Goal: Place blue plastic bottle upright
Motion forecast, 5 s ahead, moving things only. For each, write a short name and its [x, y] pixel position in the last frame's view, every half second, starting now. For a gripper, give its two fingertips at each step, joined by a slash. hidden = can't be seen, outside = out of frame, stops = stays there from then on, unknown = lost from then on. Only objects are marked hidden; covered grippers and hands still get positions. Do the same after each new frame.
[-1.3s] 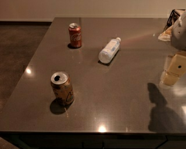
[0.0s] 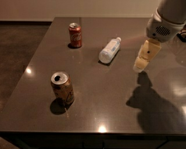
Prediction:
clear plastic bottle with blue label: [110, 51] [110, 51] [110, 51] [110, 51] [110, 51] [110, 51] [110, 51] [110, 51] [110, 51] [112, 51] [114, 50]
robot gripper: [137, 71]/[152, 36] [120, 60]/[145, 35] [107, 53]/[140, 35] [104, 50]/[138, 36] [100, 47]/[136, 38] [96, 45]/[133, 40] [94, 46]/[129, 42] [95, 48]/[126, 44] [102, 49]/[120, 46] [103, 48]/[119, 45] [105, 48]/[118, 44]

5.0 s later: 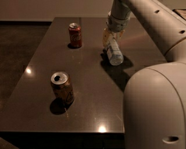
clear plastic bottle with blue label: [114, 50] [113, 46] [112, 42] [109, 38] [106, 32] [107, 31] [108, 33] [109, 36] [110, 38] [111, 39] [110, 40]
robot gripper: [105, 48]/[118, 44] [103, 44]/[113, 39] [102, 40]/[109, 34] [100, 37]/[107, 29] [99, 33]/[106, 23] [102, 33]/[108, 21] [104, 35]/[110, 22] [106, 38]/[112, 25] [108, 40]/[114, 26] [107, 43]/[117, 25] [105, 51]/[126, 20]

